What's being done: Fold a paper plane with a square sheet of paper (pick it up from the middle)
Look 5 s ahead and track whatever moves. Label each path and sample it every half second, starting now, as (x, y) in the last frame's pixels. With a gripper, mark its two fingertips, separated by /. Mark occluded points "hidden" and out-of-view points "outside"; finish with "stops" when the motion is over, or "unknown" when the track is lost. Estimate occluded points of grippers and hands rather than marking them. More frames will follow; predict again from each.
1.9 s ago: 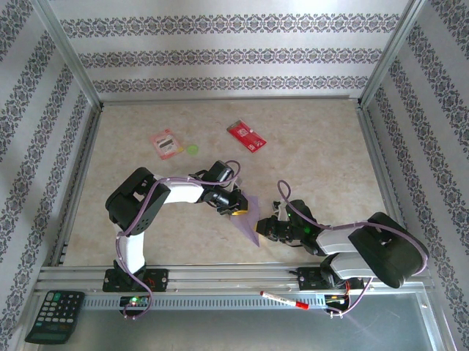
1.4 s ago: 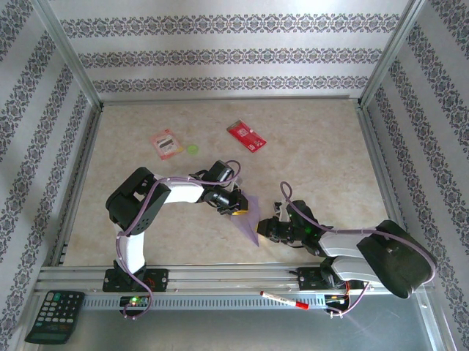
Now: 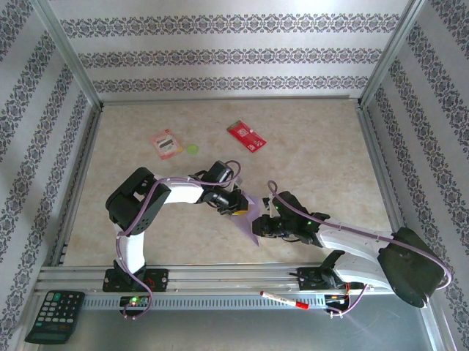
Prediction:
robot's right gripper: (252, 229)/(253, 229) (254, 235)/(255, 235) (252, 235)/(254, 235) (253, 238)/(254, 238) (254, 239)/(255, 239) (254, 240)/(255, 240) (256, 239)/(256, 239) (255, 241)/(256, 241) (256, 242)/(256, 242) (257, 240)/(257, 240) (254, 244)/(255, 244)

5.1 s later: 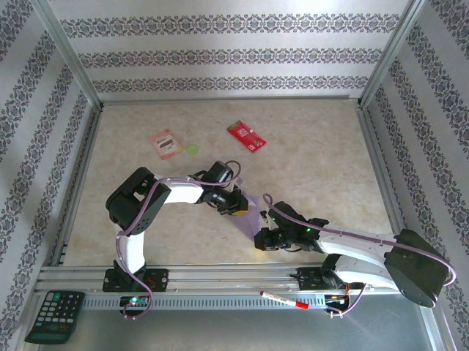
robot's right gripper: (255, 244)/(255, 244) (256, 242)/(256, 242) (258, 244)/(258, 244) (257, 247)/(257, 247) (256, 243)/(256, 243) (251, 236)/(251, 236) (253, 240)/(253, 240) (258, 240)/(258, 240) (251, 234)/(251, 234) (254, 242)/(254, 242) (257, 242)/(257, 242)

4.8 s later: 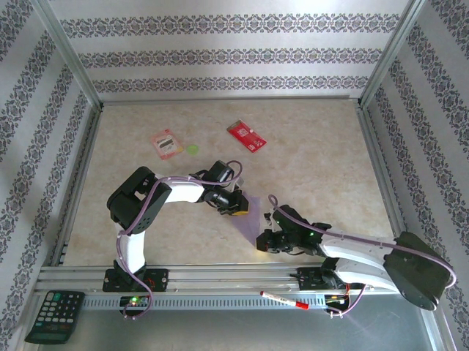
robot's left gripper: (246, 213)/(248, 212) (246, 213)/(248, 212) (246, 213)/(248, 212) (245, 211)/(249, 210) (246, 212)/(246, 212) (254, 227)/(254, 227) (254, 232)/(255, 232) (256, 232)/(256, 232) (254, 229)/(255, 229) (252, 221)/(252, 221) (248, 205)/(249, 204)
robot's right gripper: (256, 246)/(256, 246) (251, 237)/(251, 237) (253, 240)/(253, 240) stops

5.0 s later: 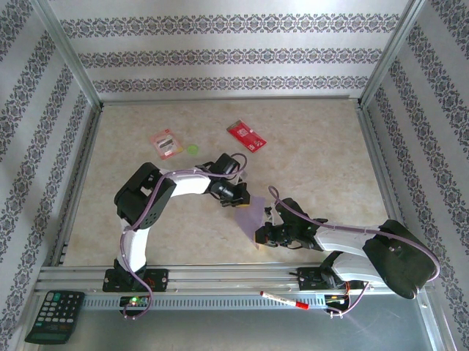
purple folded paper: (250, 216) (250, 216) (251, 217) (252, 217) (253, 218) (253, 218) (261, 208) (270, 197) (278, 187) (268, 195) (258, 203)
robot's left gripper: (248, 204)/(249, 204) (241, 184)/(243, 184) (253, 212)/(255, 212) (250, 205)/(251, 205) (240, 189)/(243, 188) (235, 194)/(239, 192) (236, 194)/(239, 192) (236, 195)/(239, 193) (222, 184)/(226, 181) (202, 182)/(207, 179) (190, 186)/(196, 181)
robot's right gripper: (255, 241)/(255, 241) (255, 241)/(255, 241) (257, 241)/(257, 241) (257, 241)/(257, 241) (256, 232)/(260, 233) (262, 222)/(269, 224) (260, 220)/(265, 222) (258, 220)/(258, 221) (278, 189)/(278, 189) (271, 203)/(271, 203) (232, 204)/(238, 202)

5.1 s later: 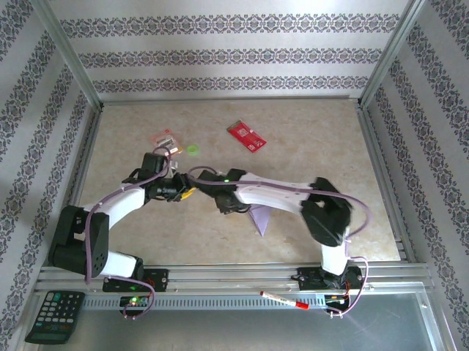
purple folded paper: (256, 204) (256, 204) (254, 203) (243, 199) stops
robot's left gripper: (193, 191)/(198, 186) (251, 205)/(253, 205) (248, 205)/(249, 205) (237, 195)/(239, 194) (238, 209)/(239, 209) stops
robot's right gripper: (232, 204)/(239, 202) (264, 218)/(267, 218) (252, 223)/(254, 223) (240, 217)/(245, 218) (265, 204)/(272, 207) (256, 203)/(264, 207) (248, 200)/(256, 205) (250, 203)/(259, 208) stops

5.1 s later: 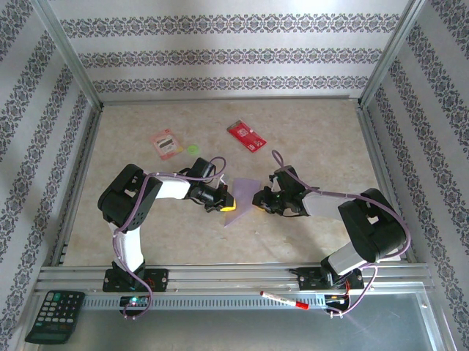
purple folded paper: (243, 197) (243, 199) (245, 202) (249, 205) (250, 206) (251, 207) (252, 208) (249, 209) (253, 215) stops
robot's left gripper: (235, 208)/(235, 208) (233, 208)/(235, 207) (237, 214)/(246, 218) (237, 217)/(248, 227) (240, 214)/(248, 222) (242, 216)/(245, 219) (244, 218)/(244, 219) (245, 220)/(245, 220) (251, 227)/(251, 227) stops
robot's right gripper: (253, 203)/(255, 205) (253, 202)/(253, 202) (257, 204)/(257, 204) (259, 207)/(259, 207) (259, 208)/(259, 208) (258, 208)/(258, 208) (259, 207)/(260, 208) (268, 197)/(271, 202) (271, 191)/(276, 195) (267, 195)/(272, 198) (264, 196)/(269, 200)

